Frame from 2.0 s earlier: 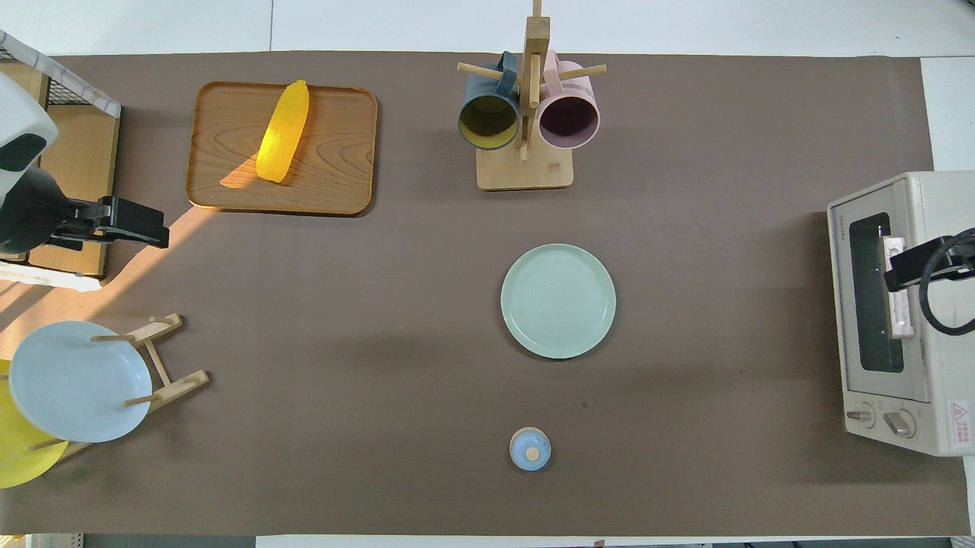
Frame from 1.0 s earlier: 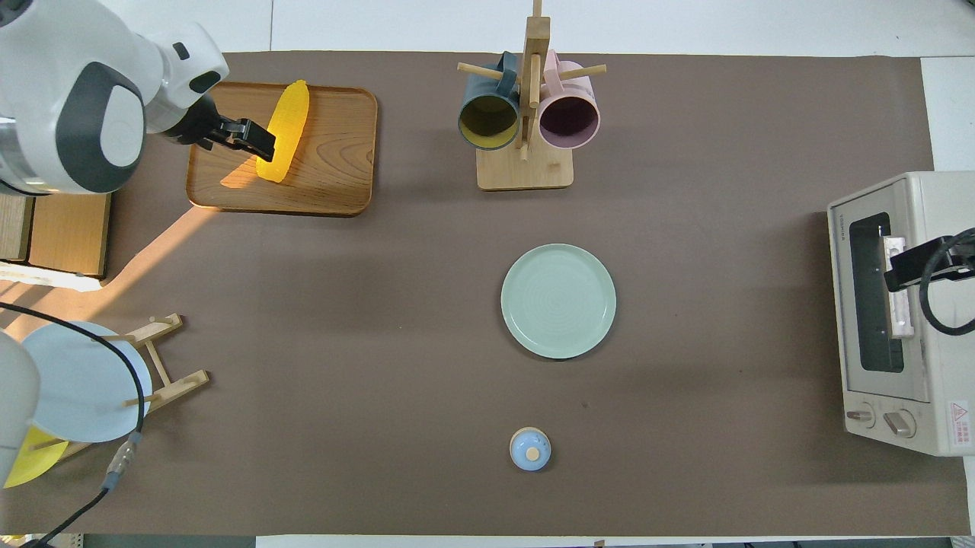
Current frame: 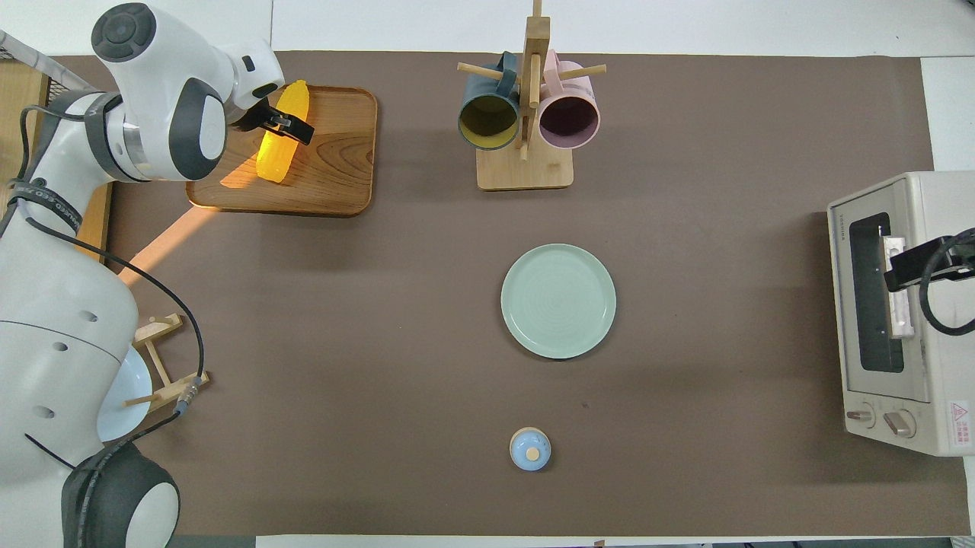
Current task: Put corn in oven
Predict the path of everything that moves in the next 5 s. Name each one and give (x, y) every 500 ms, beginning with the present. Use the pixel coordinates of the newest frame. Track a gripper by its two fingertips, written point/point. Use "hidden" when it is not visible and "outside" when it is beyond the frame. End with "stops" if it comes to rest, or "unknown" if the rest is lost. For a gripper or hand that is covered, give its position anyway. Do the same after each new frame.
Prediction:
yellow corn cob: (282, 132) (280, 132) (283, 128) (380, 201) (482, 277) (539, 313) (549, 307) stops
toaster oven door: (879, 289) (879, 289) (879, 289) (879, 289) (879, 289) (879, 289) (879, 289) (879, 289) (879, 289) (865, 290) (829, 292)
robot's left gripper: (302, 135)/(255, 119) (297, 136)/(267, 123) (299, 130)/(270, 122) (337, 181)/(301, 183) (510, 293)/(474, 298) (563, 300)/(531, 305) (562, 289)/(526, 294) (503, 241)/(444, 254) (308, 211)/(240, 217) (172, 237)/(93, 238) (174, 263)/(94, 257)
robot's right gripper: outside/(896, 281) outside/(896, 281) outside/(896, 281) outside/(896, 281) outside/(896, 281) outside/(896, 281) (962, 273)/(909, 276) (894, 274)/(894, 274) (904, 285)/(903, 285) (906, 293)/(905, 293) (792, 289)/(791, 289)

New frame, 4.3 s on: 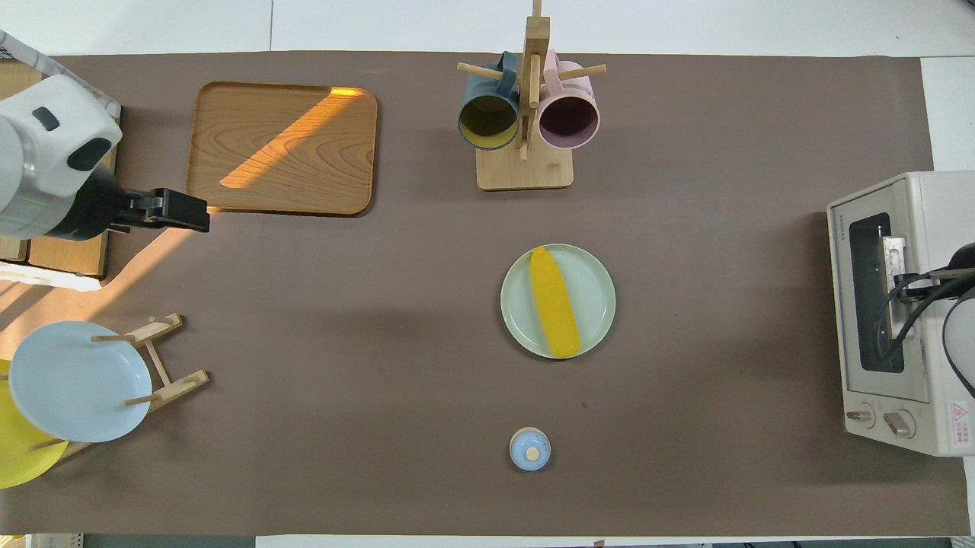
light green plate: (558, 301) (558, 301) (558, 301) (558, 301) (558, 301) (558, 301) (558, 301) (558, 301) (570, 299) (664, 275) hidden
toaster oven door: (879, 289) (843, 291) (807, 296) (793, 298) stops
robot's left gripper: (197, 221)/(122, 222) (167, 262)/(86, 257) (173, 250)/(93, 244) (181, 245)/(105, 240) (162, 233)/(80, 226) (166, 234)/(85, 227) (166, 234)/(85, 228) (156, 233)/(74, 228) stops
robot's right gripper: (907, 293)/(907, 293) (840, 291)/(839, 291) (750, 287)/(750, 287) (737, 283)/(737, 283) (662, 270)/(661, 270) (594, 284)/(570, 282) (501, 299)/(479, 298) (507, 298)/(486, 296) (516, 298)/(513, 298) (603, 266)/(602, 266) (722, 263)/(720, 263)

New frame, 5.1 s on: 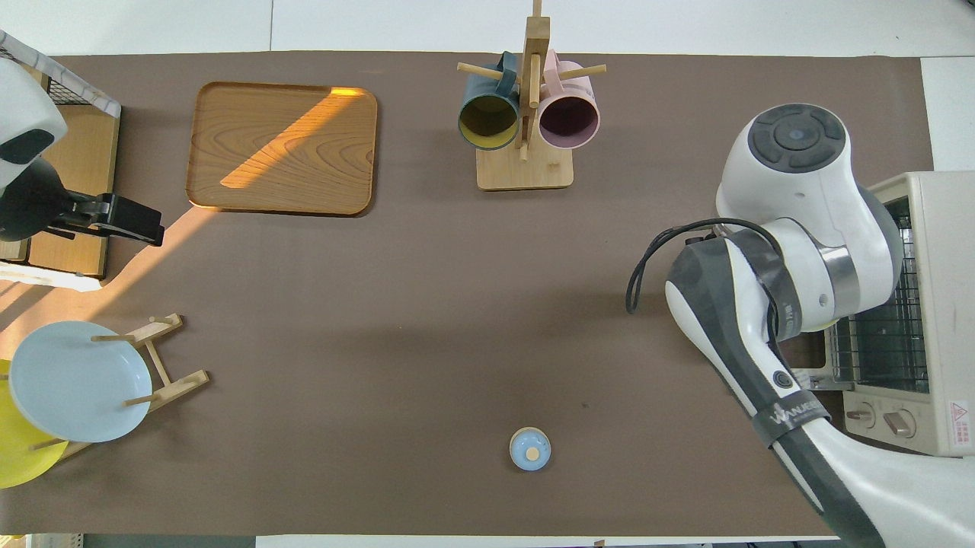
toaster oven door: (792, 298) (792, 298) (792, 298) (792, 298) (792, 298) (792, 298) (792, 298) (792, 298) (795, 298) (867, 291) (879, 289)
robot's right gripper: (730, 266)/(728, 266) (812, 288)/(810, 288) (829, 293)/(827, 293) (832, 290)/(816, 291) (779, 269)/(778, 269) (701, 276)/(700, 276) (699, 291)/(698, 291) (701, 291)/(700, 291) (734, 294)/(733, 294) (840, 282)/(839, 282) (908, 275)/(908, 275)

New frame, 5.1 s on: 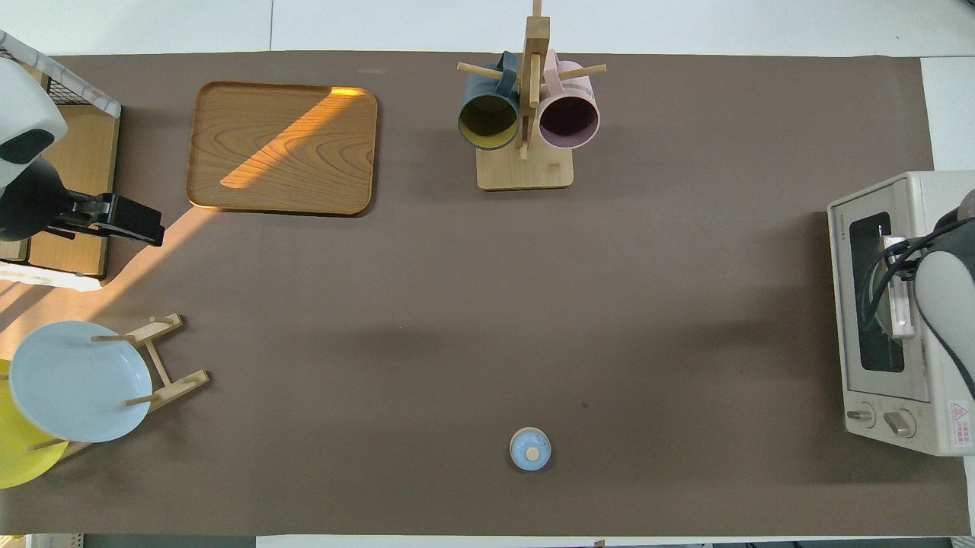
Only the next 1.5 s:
robot's right gripper: (908, 272)/(907, 272) (935, 255)/(902, 258) (961, 256)/(882, 264) (951, 259)/(871, 268)

